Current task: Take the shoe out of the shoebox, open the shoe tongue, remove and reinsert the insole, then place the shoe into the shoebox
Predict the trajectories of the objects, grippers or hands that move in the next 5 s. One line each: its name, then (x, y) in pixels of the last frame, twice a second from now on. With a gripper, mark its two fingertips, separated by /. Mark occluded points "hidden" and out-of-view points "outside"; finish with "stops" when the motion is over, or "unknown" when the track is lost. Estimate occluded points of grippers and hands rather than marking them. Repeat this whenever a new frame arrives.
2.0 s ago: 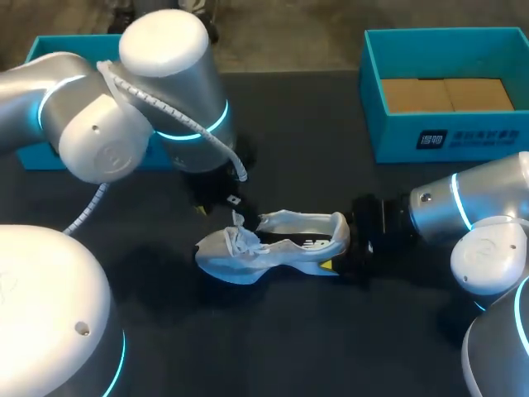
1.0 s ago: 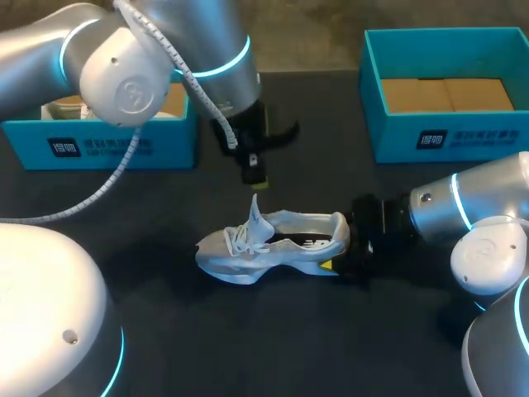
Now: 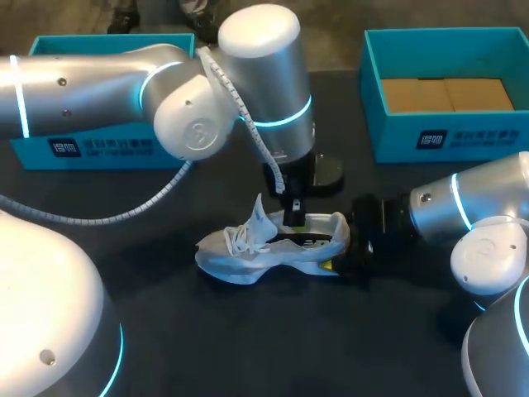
blue and black insole: (274, 249) (274, 249) (274, 249) (274, 249) (274, 249) (274, 249) (274, 249) (274, 249) (275, 246) (277, 240) (279, 235)
robot's left gripper: (299, 229)/(299, 229) (303, 229)/(303, 229) (306, 242)/(306, 242) (306, 251)/(306, 251) (305, 252)/(304, 258) (304, 250)/(300, 260) (302, 254)/(301, 255) (301, 253)/(300, 255) (298, 246)/(297, 247) (291, 235)/(291, 236) (289, 226)/(289, 227)

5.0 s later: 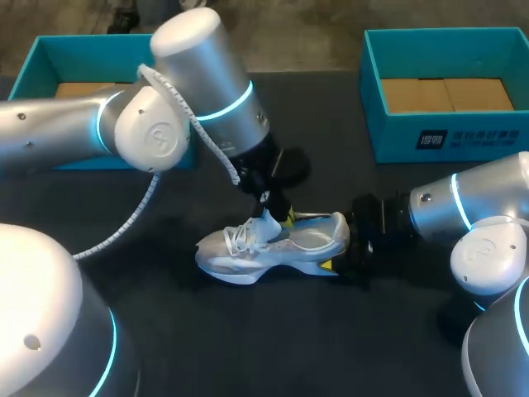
blue and black insole: (279, 235) (282, 232) (284, 232) (285, 233) (286, 233) (286, 233) (288, 231) (292, 223) (298, 214) (308, 196) (313, 172)
robot's left gripper: (289, 226)/(289, 227) (300, 220)/(300, 221) (313, 219)/(310, 226) (314, 214)/(310, 232) (308, 218)/(308, 234) (311, 220)/(312, 238) (317, 224)/(318, 232) (320, 218)/(320, 221) (323, 192)/(323, 195) (329, 176)/(329, 178) (324, 154)/(323, 156)

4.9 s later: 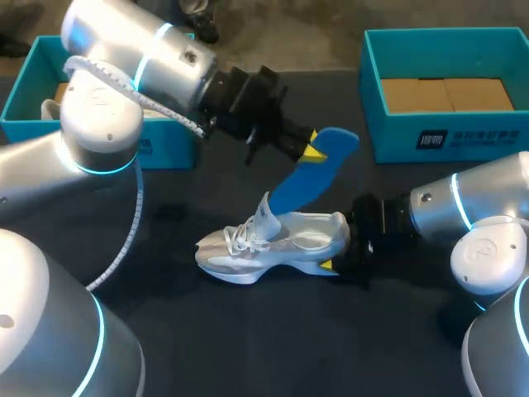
blue and black insole: (312, 176) (317, 163) (322, 156) (326, 145) (326, 140) (322, 152) (334, 141) (341, 138) (342, 141) stops
robot's left gripper: (326, 156)/(325, 158) (332, 145)/(331, 147) (333, 144)/(332, 146) (337, 125)/(336, 127) (333, 112)/(332, 113) (328, 108)/(328, 109) (338, 100)/(338, 101) (345, 96)/(344, 97) (345, 102)/(344, 103) stops

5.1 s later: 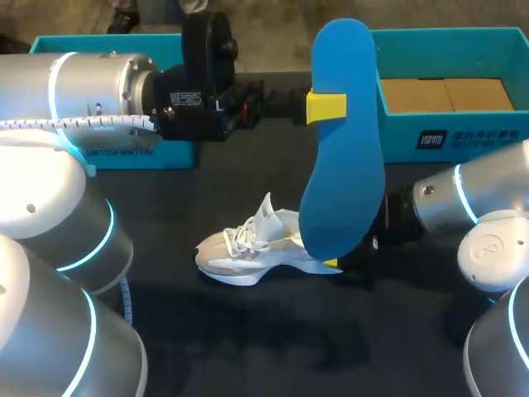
robot's right gripper: (327, 263)/(328, 227) (333, 254)/(334, 216) (329, 250)/(329, 211) (327, 246)/(328, 206) (328, 242)/(326, 202) (326, 242)/(324, 202) (326, 242)/(324, 202) (318, 233)/(314, 194) (304, 234)/(299, 197) (297, 232)/(295, 207) (301, 223)/(301, 221)

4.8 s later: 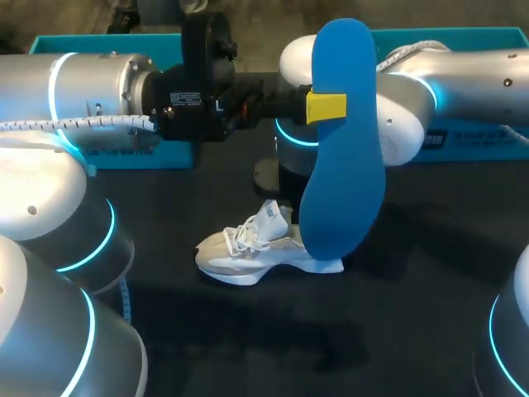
white sneaker: (272, 247) (268, 233) (269, 232) (278, 224) (287, 217) (286, 218) (284, 222) stops
robot's right gripper: (297, 225)/(297, 215) (301, 220)/(302, 219) (302, 218)/(302, 217) (300, 220)/(301, 219) (311, 217)/(312, 217) (308, 222)/(310, 222) (304, 234)/(305, 234) (298, 238)/(309, 239) (295, 222)/(331, 232) (294, 212)/(329, 225) (311, 163)/(337, 189)

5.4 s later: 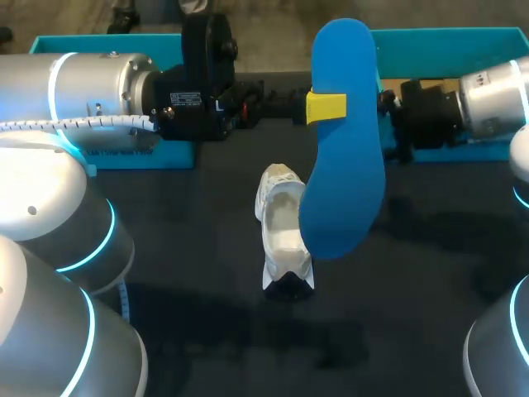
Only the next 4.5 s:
blue and black insole: (343, 144) (326, 130) (300, 106) (300, 105) (301, 106) (300, 123) (297, 138) (302, 140) (312, 142) (309, 138)
robot's left gripper: (345, 104)/(345, 105) (330, 106)/(329, 108) (305, 92)/(304, 95) (307, 96)/(306, 99) (306, 94)/(305, 97) (301, 127)/(300, 129) (297, 151)/(296, 153) (307, 162)/(306, 163) (315, 160)/(315, 161) (311, 160)/(310, 163)
robot's right gripper: (329, 127)/(346, 160) (338, 102)/(351, 137) (342, 85)/(350, 123) (339, 81)/(345, 120) (339, 81)/(346, 120) (332, 81)/(338, 125) (326, 85)/(331, 130) (312, 91)/(318, 137) (309, 113)/(311, 132) (307, 123)/(308, 125)

